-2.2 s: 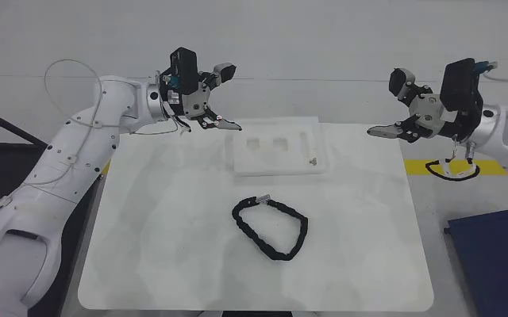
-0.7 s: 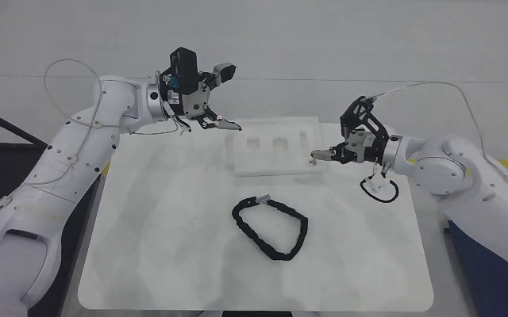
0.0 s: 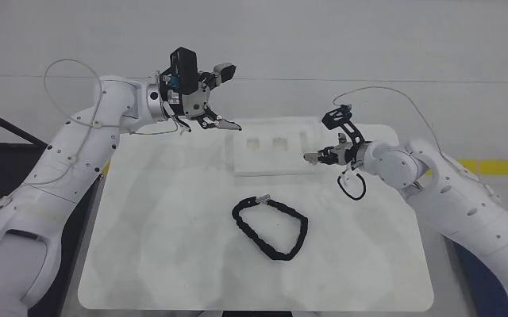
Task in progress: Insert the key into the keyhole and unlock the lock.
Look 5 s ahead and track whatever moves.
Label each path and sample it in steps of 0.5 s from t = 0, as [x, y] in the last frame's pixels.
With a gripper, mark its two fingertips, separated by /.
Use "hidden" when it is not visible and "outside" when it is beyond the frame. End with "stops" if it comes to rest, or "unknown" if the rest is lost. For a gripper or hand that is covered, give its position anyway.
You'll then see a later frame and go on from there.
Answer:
small metal key: [313, 162] hidden hidden hidden hidden hidden hidden hidden [317, 156] [331, 145] [344, 134]
robot's right gripper: [302, 159]/[335, 142] [295, 160]/[328, 146] [295, 160]/[328, 146] [293, 160]/[329, 149] [291, 163]/[324, 159] [300, 162]/[319, 161] [304, 163]/[317, 162] [310, 161]/[311, 161] [310, 159]/[311, 159] [318, 144]/[318, 144] [346, 135]/[347, 135]

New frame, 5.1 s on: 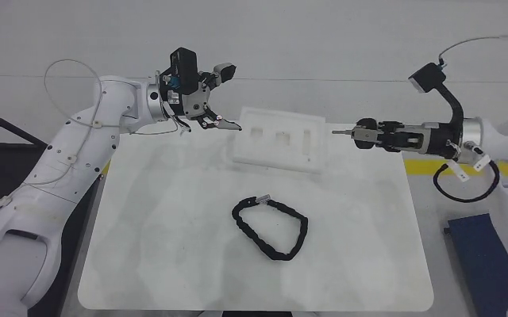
small metal key: [347, 132] [354, 129] [362, 126] stops
robot's left gripper: [234, 65]/[240, 129] [234, 65]/[240, 129] [234, 65]/[240, 129] [237, 70]/[243, 133] [255, 112]/[257, 172] [266, 157]/[258, 210] [265, 175]/[255, 223] [265, 172]/[261, 216] [269, 180]/[267, 212] [265, 184]/[263, 215] [266, 190]/[265, 213]
robot's right gripper: [351, 134]/[351, 134] [372, 127]/[372, 127] stops

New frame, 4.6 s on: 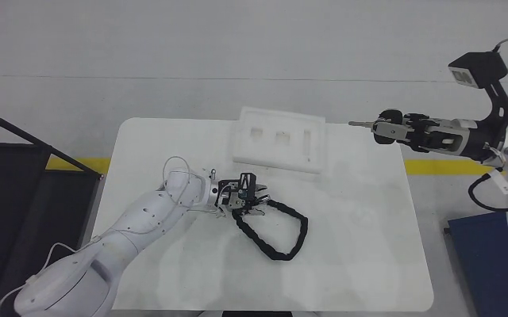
small metal key: [365, 124] [365, 124] [365, 124] [365, 124] [365, 124] [365, 124] [365, 124] [375, 127] [384, 130] [381, 143] [380, 146]
black chain lock: [270, 227] [270, 227] [271, 225] [278, 197] [287, 162] [289, 143] [290, 143] [301, 149] [313, 155] [335, 174] [340, 170]
robot's left gripper: [265, 185]/[263, 215] [265, 191]/[264, 213] [268, 195]/[268, 196] [279, 180]/[279, 182] [293, 153]/[292, 155] [291, 115]/[291, 117] [290, 110]/[290, 112] [292, 114]/[292, 116] [319, 136]/[320, 138] [344, 153]/[344, 155] [351, 151]/[352, 153]
robot's right gripper: [372, 128]/[372, 127] [372, 128]/[372, 127] [372, 128]/[372, 127] [372, 128]/[372, 127] [372, 128]/[372, 127] [372, 128]/[372, 127] [372, 128]/[372, 127] [377, 122]/[377, 122] [392, 131]/[392, 131] [386, 145]/[386, 145] [385, 148]/[385, 148]

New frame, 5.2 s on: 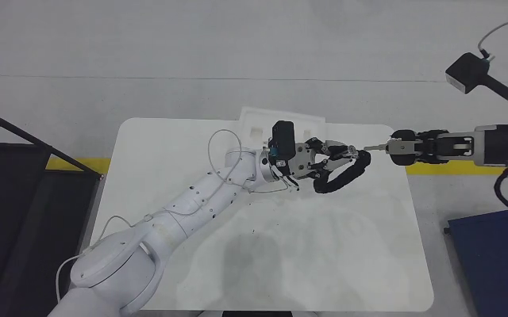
small metal key: [380, 147] [379, 149] [380, 154] [381, 159] [383, 162] [386, 164] [387, 165] [387, 167] [383, 167] [375, 161] [370, 150]
black chain lock: [341, 169] [342, 171] [344, 173] [345, 175] [348, 177] [351, 180] [354, 182] [355, 184] [355, 184] [352, 182] [345, 178]
robot's left gripper: [351, 151]/[352, 153] [353, 151]/[354, 153] [358, 160]/[358, 161] [360, 161]/[361, 163] [363, 162]/[364, 163] [367, 165]/[367, 167] [370, 167]/[370, 169] [373, 170]/[373, 172] [375, 170]/[375, 172] [366, 163]/[366, 165] [354, 150]/[355, 152]
robot's right gripper: [385, 148]/[385, 148] [384, 154]/[384, 154] [385, 155]/[385, 155] [383, 158]/[383, 158] [385, 163]/[386, 163] [389, 164]/[389, 164] [389, 166]/[389, 166] [388, 169]/[389, 169] [385, 172]/[385, 172] [367, 156]/[394, 149] [380, 162]/[387, 112]

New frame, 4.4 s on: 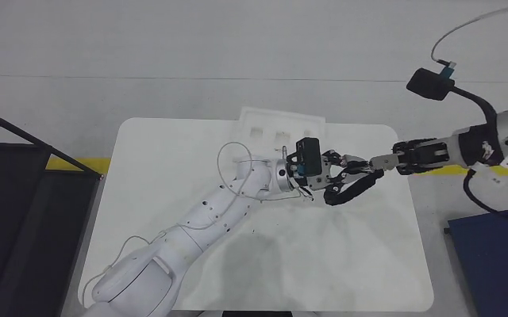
small metal key: [376, 163] [371, 152] [365, 141] [356, 135] [348, 135] [349, 132] [351, 133] [353, 137] [354, 148] [355, 158] [353, 162]
black chain lock: [353, 182] [346, 179] [339, 176] [329, 173] [321, 174] [324, 174] [326, 173] [325, 174] [321, 182] [317, 189] [316, 190]
robot's left gripper: [369, 165]/[370, 167] [357, 153]/[357, 155] [355, 146]/[355, 147] [344, 149]/[344, 150] [336, 149]/[336, 151] [339, 147]/[339, 149] [342, 147]/[342, 148] [342, 151]/[342, 153] [340, 158]/[341, 159] [339, 169]/[339, 170] [337, 171]/[337, 172]
robot's right gripper: [369, 165]/[393, 160] [377, 153]/[389, 112] [376, 193]/[380, 127] [373, 194]/[378, 126] [364, 170]/[373, 92] [364, 184]/[365, 105] [355, 205]/[349, 131] [361, 195]/[360, 120] [360, 186]/[357, 113] [356, 185]/[349, 131] [349, 174]/[346, 155]

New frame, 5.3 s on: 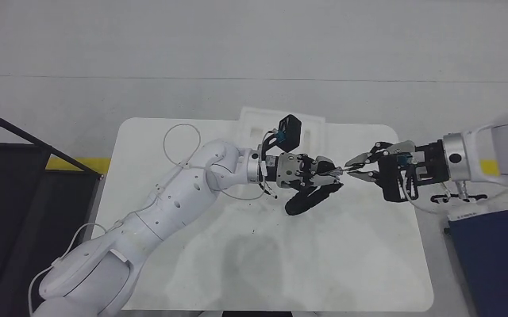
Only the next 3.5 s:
small metal key: [352, 167] [352, 172] [344, 166] [315, 184] [292, 198] [293, 196] stops
black chain lock: [314, 191] [310, 192] [307, 196] [297, 202] [289, 207] stops
robot's left gripper: [336, 173]/[337, 174] [336, 173]/[336, 174] [328, 169]/[328, 171] [297, 184]/[297, 185] [286, 198]/[286, 202] [289, 151]/[295, 198] [271, 82]/[281, 141] [256, 56]/[266, 121]
robot's right gripper: [346, 176]/[345, 169] [352, 176]/[352, 176] [351, 181]/[351, 164] [375, 177]/[382, 126] [383, 169]/[396, 129] [379, 171]/[392, 131] [369, 150]/[388, 112] [360, 146]/[381, 105]

